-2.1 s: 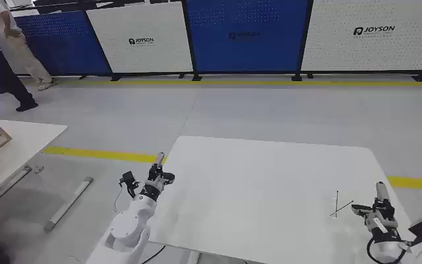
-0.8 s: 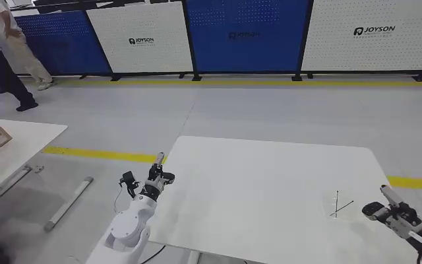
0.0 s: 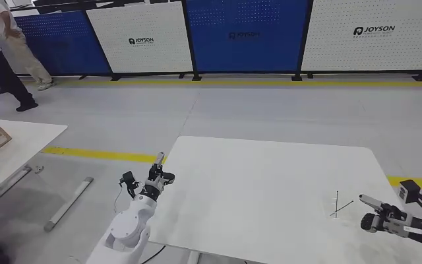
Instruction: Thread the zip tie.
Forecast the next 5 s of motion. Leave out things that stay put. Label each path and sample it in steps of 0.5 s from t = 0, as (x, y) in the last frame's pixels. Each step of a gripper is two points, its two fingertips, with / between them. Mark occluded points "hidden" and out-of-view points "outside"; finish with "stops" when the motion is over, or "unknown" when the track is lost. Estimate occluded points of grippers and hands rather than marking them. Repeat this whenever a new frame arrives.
robot's right gripper: (361, 196)/(361, 222) (358, 192)/(371, 215) (341, 197)/(359, 215) (341, 197)/(359, 215) (349, 199)/(376, 208) (349, 203)/(376, 210) (342, 192)/(372, 202) (336, 194)/(368, 206) (343, 194)/(372, 207) (347, 200)/(361, 206) (347, 200)/(355, 203)

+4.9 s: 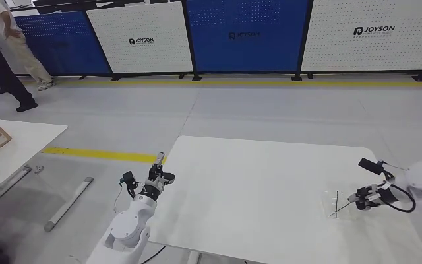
black zip tie: (342, 208) (342, 208) (344, 208) (347, 206) (344, 208) (336, 211) (328, 215) (318, 215) (308, 214) (297, 214) (290, 219)
robot's right gripper: (346, 199)/(357, 204) (346, 199)/(354, 203) (350, 201)/(351, 201) (353, 198)/(354, 199) (361, 195)/(362, 195) (358, 194)/(359, 194) (346, 199)/(346, 199) (334, 205)/(334, 205) (318, 202)/(318, 202) (307, 205)/(307, 205) (302, 210)/(302, 210)

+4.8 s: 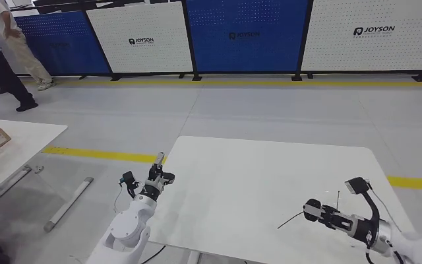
black zip tie: (291, 218) (288, 220) (284, 205) (284, 205) (279, 199) (266, 189) (255, 191) (257, 187) (253, 186) (252, 184) (245, 181)
robot's left gripper: (170, 173)/(162, 151) (170, 173)/(162, 151) (170, 173)/(162, 151) (179, 158)/(181, 141) (175, 156)/(185, 148) (188, 160)/(209, 168) (197, 161)/(228, 183) (199, 160)/(231, 186) (218, 169)/(238, 201) (216, 169)/(237, 202) (231, 167)/(245, 202)
robot's right gripper: (302, 207)/(302, 207) (299, 209)/(299, 209) (296, 195)/(296, 195) (296, 195)/(296, 195) (292, 190)/(292, 190) (278, 183)/(278, 183) (267, 185)/(267, 185) (269, 182)/(269, 182) (263, 179)/(264, 180) (264, 180)/(264, 180) (253, 173)/(253, 174)

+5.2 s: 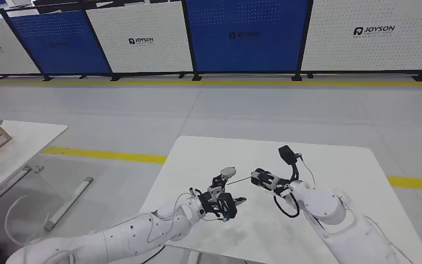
black zip tie: (239, 180) (239, 180) (239, 180) (239, 180) (245, 188) (239, 175) (239, 176) (243, 179) (241, 176) (238, 173) (236, 170)
robot's left gripper: (234, 167)/(247, 202) (233, 160)/(244, 193) (242, 171)/(246, 187) (245, 180)/(245, 181) (249, 189)/(249, 190) (241, 176)/(242, 176) (240, 178)/(241, 178) (250, 174)/(250, 174) (248, 171)/(248, 172) (249, 179)/(249, 179) (238, 169)/(238, 169)
robot's right gripper: (251, 173)/(251, 174) (251, 173)/(251, 174) (251, 173)/(251, 174) (251, 173)/(251, 174) (251, 167)/(264, 176) (253, 170)/(273, 181) (253, 170)/(273, 181) (253, 170)/(273, 181) (253, 170)/(273, 181) (269, 171)/(283, 182) (269, 170)/(283, 181)

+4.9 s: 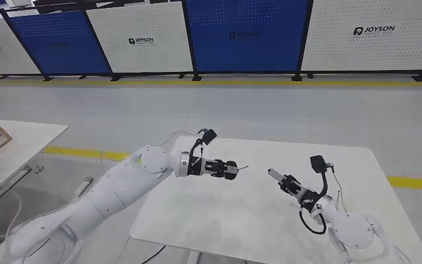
black zip tie: (236, 170) (234, 169) (228, 173) (231, 173) (237, 177) (241, 181) (242, 183) (243, 183) (243, 182) (243, 182) (249, 178)
robot's left gripper: (240, 171)/(240, 171) (238, 170)/(238, 170) (231, 174)/(231, 174) (235, 174)/(235, 174) (241, 181)/(241, 181) (245, 181)/(245, 181) (247, 184)/(247, 184) (249, 185)/(249, 185) (249, 183)/(249, 182) (250, 185)/(250, 185) (242, 181)/(248, 166)
robot's right gripper: (269, 170)/(283, 181) (269, 171)/(283, 181) (262, 181)/(272, 180) (257, 182)/(267, 179) (255, 179)/(261, 179) (253, 178)/(258, 180) (253, 180)/(256, 182) (250, 179)/(252, 181) (252, 179)/(252, 179) (253, 179)/(253, 179) (259, 174)/(259, 175)

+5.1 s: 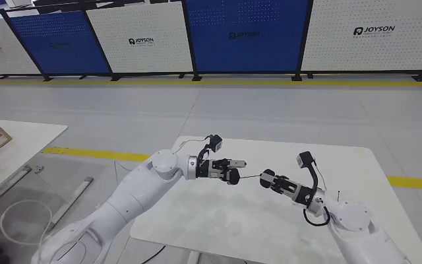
black zip tie: (250, 177) (255, 170) (260, 164) (256, 162) (251, 160) (248, 158) stops
robot's left gripper: (240, 177)/(246, 164) (238, 173)/(243, 158) (233, 170)/(243, 163) (238, 172)/(247, 162) (239, 169)/(247, 160) (236, 173)/(247, 164) (238, 167)/(248, 155) (243, 168)/(251, 156) (249, 159)/(252, 154) (249, 158)/(252, 152) (252, 157)/(252, 157)
robot's right gripper: (259, 175)/(259, 175) (264, 170)/(264, 170) (269, 165)/(269, 165) (251, 165)/(251, 165) (249, 164)/(249, 164) (256, 159)/(256, 159) stops

